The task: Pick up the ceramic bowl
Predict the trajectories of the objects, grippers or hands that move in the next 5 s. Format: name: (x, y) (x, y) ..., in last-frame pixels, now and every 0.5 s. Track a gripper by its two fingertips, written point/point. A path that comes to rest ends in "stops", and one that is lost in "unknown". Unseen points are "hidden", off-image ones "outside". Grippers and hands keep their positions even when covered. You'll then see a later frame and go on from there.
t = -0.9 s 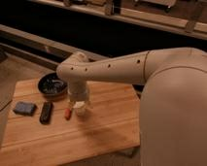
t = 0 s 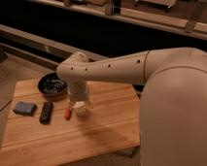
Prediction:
robot's right gripper: (72, 110)/(92, 107) (73, 101)/(93, 102) (71, 93)/(92, 94) (55, 90)/(75, 85) (45, 85)/(65, 78) (48, 81)/(68, 76) (57, 73)/(76, 70) (46, 77)/(65, 80) (46, 77)/(65, 80) (50, 80)/(68, 82) (50, 84)/(68, 86)

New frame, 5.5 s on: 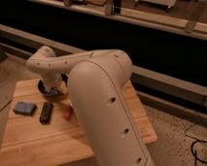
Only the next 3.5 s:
black ceramic bowl: (54, 85) (54, 85) (54, 85) (53, 87) (49, 87) (46, 86) (45, 88) (38, 84)
robot's right gripper: (50, 91)/(67, 93) (48, 89)/(64, 92) (55, 88)/(71, 91) (55, 97)/(71, 99) (55, 95)/(63, 96) (54, 91)/(55, 91) (54, 90)/(55, 91) (49, 85)/(50, 85)

